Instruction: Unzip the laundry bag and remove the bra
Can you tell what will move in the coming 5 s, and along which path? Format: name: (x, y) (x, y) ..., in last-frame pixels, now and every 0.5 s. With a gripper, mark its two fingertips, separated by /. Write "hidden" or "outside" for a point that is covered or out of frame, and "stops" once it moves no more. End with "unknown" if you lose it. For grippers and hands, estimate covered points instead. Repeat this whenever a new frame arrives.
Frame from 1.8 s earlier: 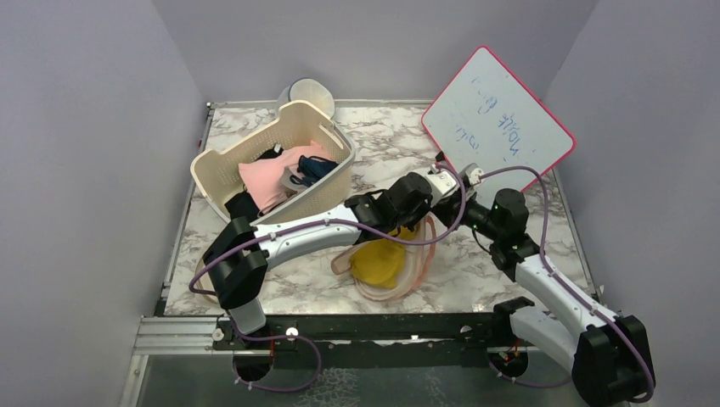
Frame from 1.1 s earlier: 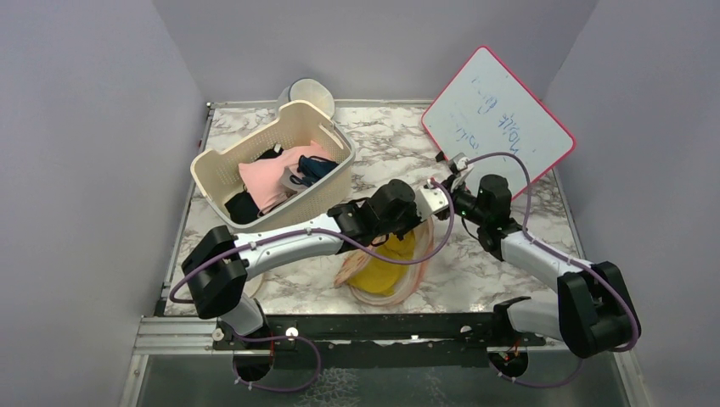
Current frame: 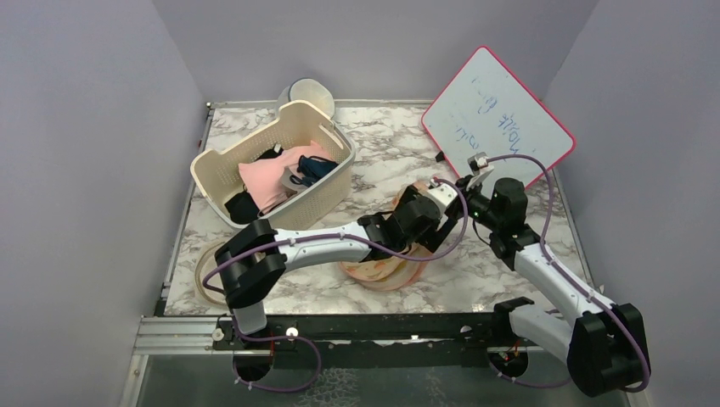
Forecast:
peach patterned mesh laundry bag: (395, 241) (384, 235) (371, 228) (369, 232) (379, 223) (389, 229) (399, 234) (399, 231) (398, 230) (403, 231) (412, 235)
robot's left gripper: (416, 210)/(440, 230) (414, 218)/(416, 220) (399, 229)/(400, 231) (399, 227)/(400, 229) (404, 215)/(406, 217) (416, 214)/(429, 226) (397, 222)/(415, 245) (397, 238)/(406, 258) (400, 242)/(403, 249) (420, 250)/(421, 252) (428, 241)/(429, 243)
robot's right gripper: (431, 195)/(432, 195) (433, 195)/(433, 195) (422, 198)/(423, 198) (414, 204)/(414, 204) (419, 199)/(431, 193) (464, 164)/(495, 173) (473, 153)/(507, 158) (467, 158)/(501, 159) (471, 158)/(504, 159) (472, 157)/(506, 157) (485, 152)/(521, 152)

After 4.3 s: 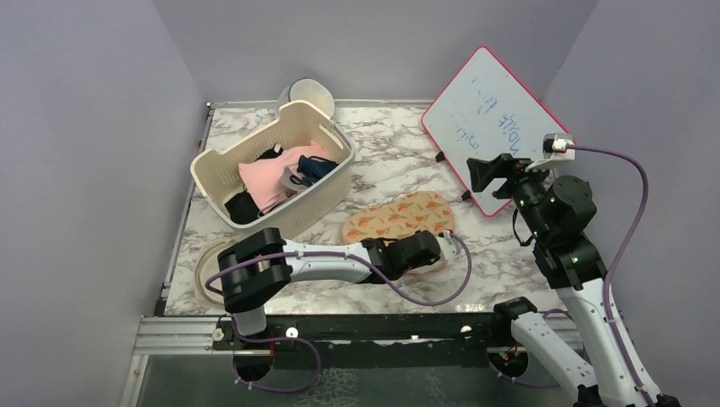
peach patterned mesh laundry bag: (399, 229) (408, 233) (416, 237) (417, 232) (415, 230) stops
yellow bra: hidden hidden (417, 246) (417, 245) (417, 244) (417, 243) (417, 241) (416, 239) (415, 237) (413, 234) (392, 215)
robot's left gripper: (408, 247)/(409, 248) (427, 252)/(428, 253) (414, 210)/(415, 212) (405, 181)/(406, 182) (380, 161)/(404, 183) (371, 198)/(398, 222) (405, 236)/(423, 266) (410, 248)/(416, 261) (414, 249)/(415, 252) (414, 228)/(415, 230) (390, 189)/(392, 190)
robot's right gripper: (471, 158)/(504, 159) (482, 153)/(517, 153) (486, 152)/(522, 152) (489, 154)/(524, 154) (488, 154)/(523, 154) (484, 153)/(519, 153) (478, 156)/(514, 153) stops

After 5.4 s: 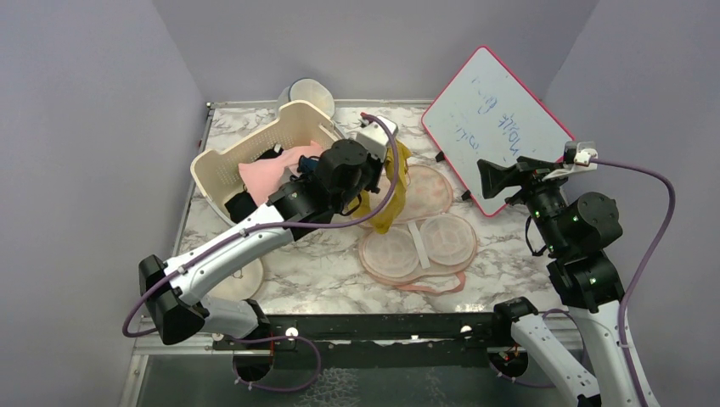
yellow bra: (386, 189) (362, 113) (275, 124) (279, 149) (281, 172) stops
robot's left gripper: (381, 158)/(383, 159) (346, 85)/(349, 86) (278, 91)/(281, 91) (272, 125)/(275, 125) (281, 126)/(308, 131) (290, 125)/(330, 135) (339, 130)/(372, 147) (395, 148)/(420, 175) (386, 161)/(405, 187) (388, 157)/(400, 174) (386, 163)/(399, 178)
robot's right gripper: (481, 159)/(518, 156) (481, 159)/(518, 156) (481, 157)/(518, 154) (480, 157)/(517, 154) (480, 157)/(517, 154) (478, 157)/(515, 154) (477, 157)/(514, 154) (481, 159)/(518, 156) (494, 163)/(533, 162) stops

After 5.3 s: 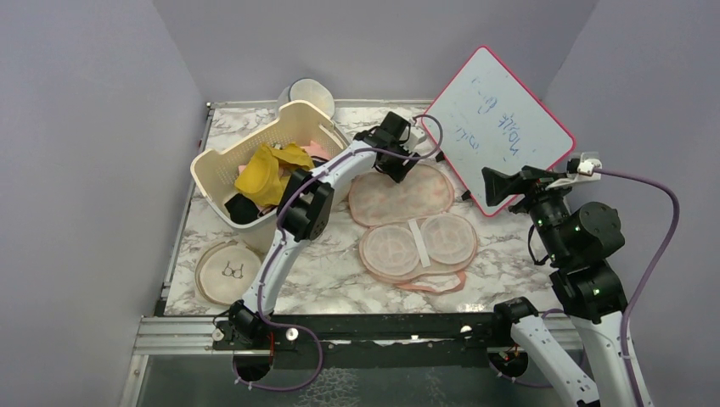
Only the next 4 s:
peach patterned mesh laundry bag: (413, 226) (413, 224) (414, 233) (415, 244) (418, 256) (418, 261) stops
robot's left gripper: (389, 167)/(401, 179) (398, 175)/(399, 176) (393, 183)/(394, 184) (394, 194)/(396, 195) (407, 219)/(409, 220) (423, 242)/(424, 244) (425, 241)/(445, 269) (298, 110)/(339, 120) (249, 102)/(298, 109)
robot's right gripper: (486, 167)/(523, 165) (484, 167)/(521, 165) (483, 167)/(520, 165) (481, 168)/(517, 165) (479, 167)/(515, 165) (476, 166)/(511, 164) (475, 166)/(512, 163) (474, 172)/(513, 155) (480, 161)/(523, 139)

